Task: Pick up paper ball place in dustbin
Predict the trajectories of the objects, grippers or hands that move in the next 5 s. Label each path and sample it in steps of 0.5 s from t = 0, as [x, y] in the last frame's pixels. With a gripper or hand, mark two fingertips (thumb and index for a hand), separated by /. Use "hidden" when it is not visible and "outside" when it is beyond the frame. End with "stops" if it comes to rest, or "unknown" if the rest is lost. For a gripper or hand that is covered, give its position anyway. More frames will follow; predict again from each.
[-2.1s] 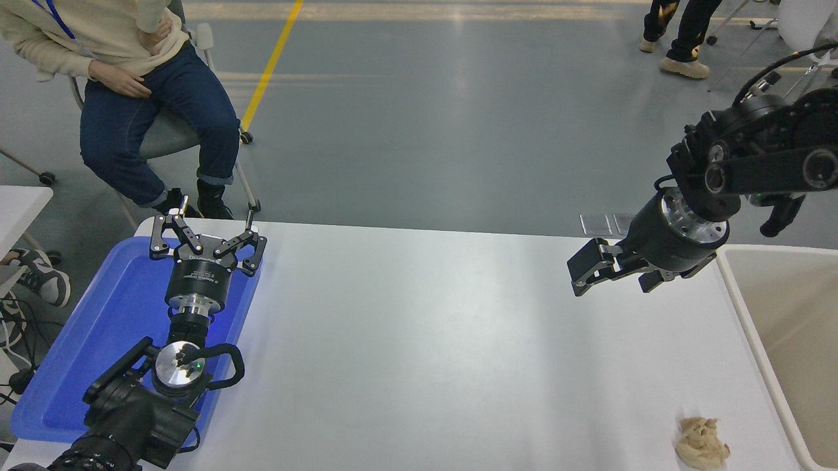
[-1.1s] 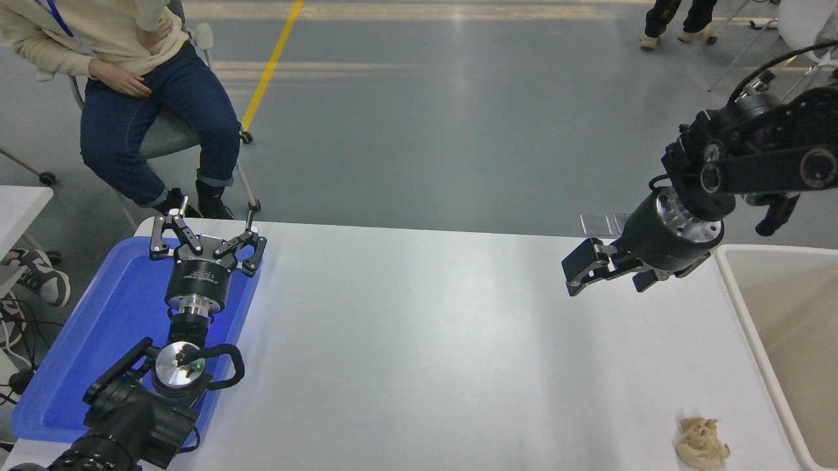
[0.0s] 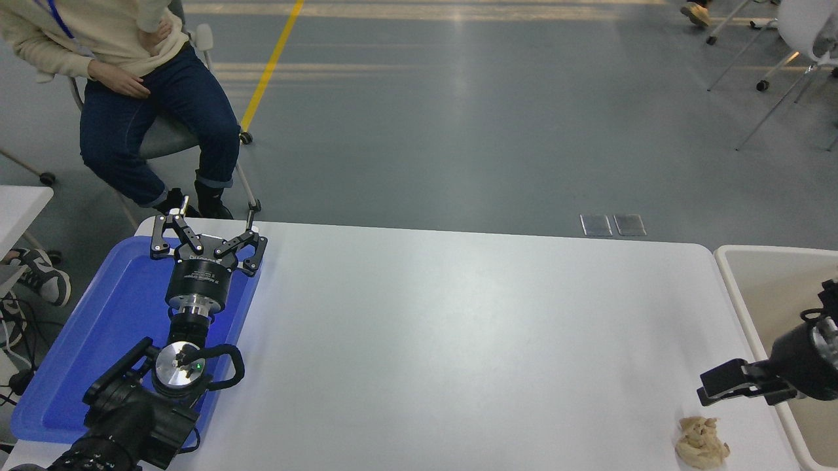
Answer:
crumpled brown paper ball: [702, 442] [702, 442] [702, 442] [702, 442] [702, 442] [699, 443] [724, 397] [764, 325] [782, 284] [810, 269] hidden
robot's right gripper: [704, 396]/[765, 397] [709, 433]/[768, 433] [694, 428]/[750, 429] [695, 436]/[750, 436] [679, 442]/[729, 444] [695, 447]/[695, 447] [716, 407]/[716, 407] [758, 324]/[758, 324] [775, 283]/[775, 283] [798, 273]/[798, 273] outside

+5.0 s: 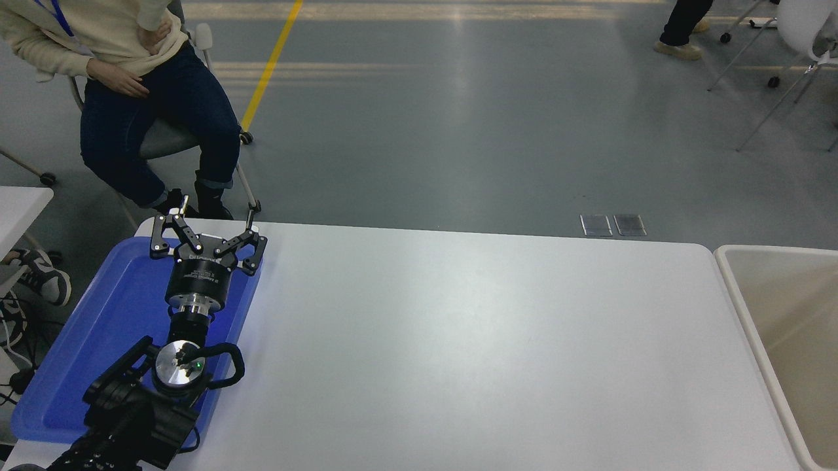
grey office chair: [164, 111] [164, 111] [164, 111] [164, 112] [164, 117] [165, 127] [188, 128] [237, 124] [287, 122] [341, 120] [389, 119]
left hand: [141, 79]/[148, 92] [141, 79]/[148, 92] [130, 85]/[137, 97] [109, 100]/[115, 111] [106, 119]/[103, 133] [116, 155]/[96, 173] [110, 160]/[86, 174] [117, 138]/[94, 141] [164, 109]/[146, 102] [223, 96]/[208, 86] [279, 94]/[265, 83]
right hand: [161, 26]/[153, 54] [161, 26]/[151, 54] [182, 35]/[171, 57] [205, 52]/[200, 65] [196, 59]/[203, 70] [200, 70]/[208, 80] [213, 85]/[220, 98] [236, 109]/[241, 124] [255, 123]/[259, 138] [282, 132]/[281, 147] [317, 137]/[316, 151]
robot's right gripper: outside outside outside outside [807, 373]/outside [808, 354]/outside [780, 279]/[819, 318] [741, 204]/[746, 251] [745, 156]/[709, 206] [749, 146]/[697, 188] [739, 172]/[687, 208]

